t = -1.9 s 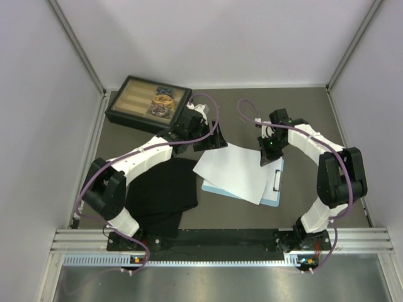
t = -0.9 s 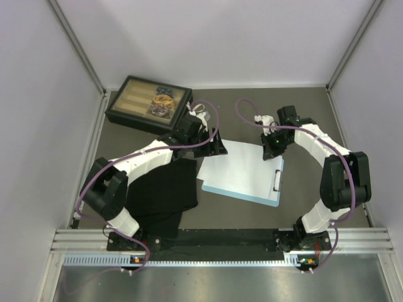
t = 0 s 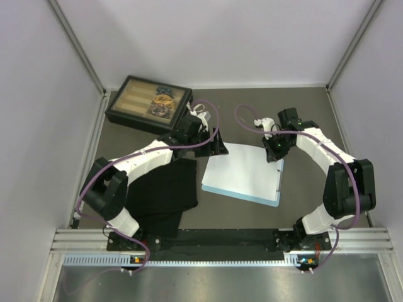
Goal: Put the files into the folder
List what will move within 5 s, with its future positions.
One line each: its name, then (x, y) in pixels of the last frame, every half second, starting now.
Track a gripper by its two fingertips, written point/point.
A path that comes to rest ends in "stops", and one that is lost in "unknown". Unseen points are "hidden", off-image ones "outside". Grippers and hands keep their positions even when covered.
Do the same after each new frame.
robot's left gripper: (213, 154)/(227, 152) (213, 155)/(227, 153) (214, 155)/(228, 153) (215, 155)/(229, 153) (217, 155)/(231, 153) (242, 166)/(255, 165) stops
robot's right gripper: (268, 161)/(268, 161) (263, 163)/(264, 163) (265, 163)/(265, 163) (263, 165)/(269, 161) (273, 144)/(296, 140) (273, 169)/(285, 174) (271, 162)/(279, 165) (270, 162)/(278, 165) stops

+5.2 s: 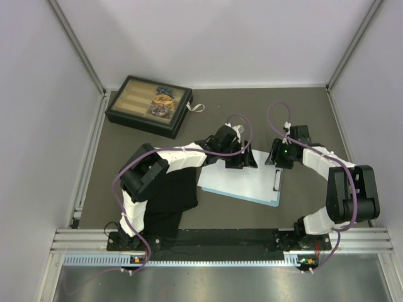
robot's left gripper: (243, 167)/(257, 166) (244, 166)/(257, 165) (241, 168)/(255, 168) (241, 169)/(255, 169) (242, 167)/(255, 167) (240, 170)/(254, 170) (230, 166)/(244, 165) (230, 166)/(244, 165) (231, 165)/(244, 164) (232, 165)/(245, 163) (235, 164)/(248, 163)
robot's right gripper: (266, 163)/(275, 165) (267, 163)/(277, 166) (276, 174)/(279, 175) (274, 177)/(277, 178) (273, 175)/(273, 175) (272, 174)/(272, 174) (271, 177)/(271, 177) (271, 174)/(271, 174) (270, 169)/(270, 169) (269, 166)/(269, 166) (269, 166)/(269, 166)

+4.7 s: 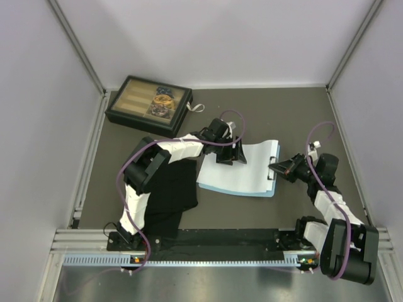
robot's left gripper: (233, 164)/(246, 163) (236, 165)/(249, 164) (233, 167)/(247, 166) (242, 169)/(256, 170) (235, 169)/(249, 171) (233, 169)/(247, 171) (232, 169)/(246, 170) (231, 168)/(246, 169) (230, 166)/(244, 166) (232, 164)/(246, 166) (228, 165)/(244, 167)
robot's right gripper: (269, 164)/(269, 164) (271, 170)/(271, 171) (274, 177)/(274, 177) (274, 172)/(279, 175) (272, 177)/(282, 180) (272, 180)/(279, 183) (273, 181)/(278, 182) (272, 180)/(277, 182) (269, 176)/(273, 177) (272, 178)/(272, 178) (275, 180)/(275, 180)

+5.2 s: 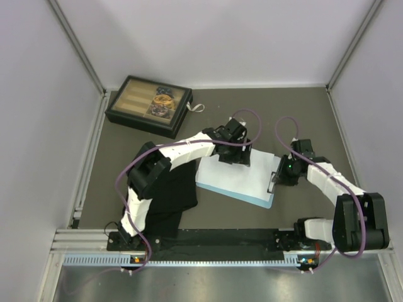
robot's left gripper: (233, 163)/(249, 165) (242, 169)/(255, 170) (244, 169)/(256, 169) (243, 168)/(257, 169) (210, 151)/(227, 153) (196, 155)/(213, 158) (196, 155)/(213, 158) (197, 153)/(213, 157) (197, 150)/(215, 154) (223, 149)/(240, 152) (221, 149)/(239, 152)

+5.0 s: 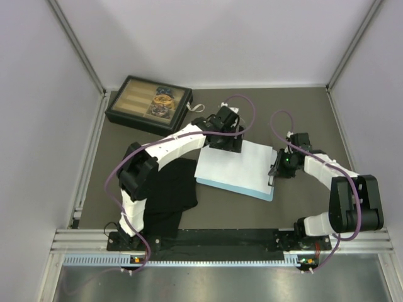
robot's left gripper: (223, 148)/(240, 151) (234, 160)/(248, 160) (236, 161)/(250, 161) (239, 162)/(253, 163) (239, 163)/(254, 165) (236, 165)/(251, 167) (246, 165)/(260, 166) (248, 163)/(261, 163) (248, 164)/(261, 163) (247, 163)/(261, 162) (247, 165)/(262, 166)

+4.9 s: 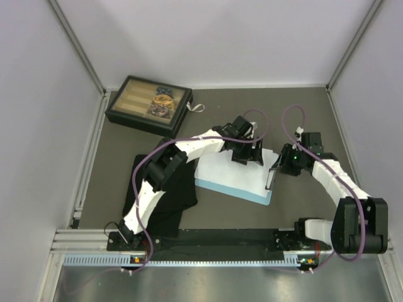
white paper sheet: (234, 167) (234, 167) (234, 167) (234, 167) (233, 165) (231, 164) (231, 160) (233, 159) (232, 159) (232, 159) (234, 155)
light blue clipboard folder: (237, 172) (237, 172) (237, 172) (237, 172) (235, 170) (233, 169) (233, 165) (233, 163) (232, 163) (233, 164) (235, 159)
robot's left gripper: (247, 164)/(262, 164) (250, 165)/(263, 165) (251, 165)/(263, 165) (252, 165)/(263, 165) (257, 161)/(267, 159) (253, 162)/(262, 159) (252, 161)/(260, 158) (254, 163)/(263, 160) (250, 163)/(265, 160) (217, 145)/(236, 147) (188, 146)/(209, 146)
robot's right gripper: (273, 168)/(280, 171) (266, 171)/(270, 172) (266, 174)/(269, 175) (267, 175)/(269, 176) (266, 172)/(267, 172) (264, 170)/(264, 170) (259, 170)/(260, 170) (261, 165)/(261, 165) (270, 168)/(274, 171) (239, 185)/(249, 187) (224, 189)/(234, 191)

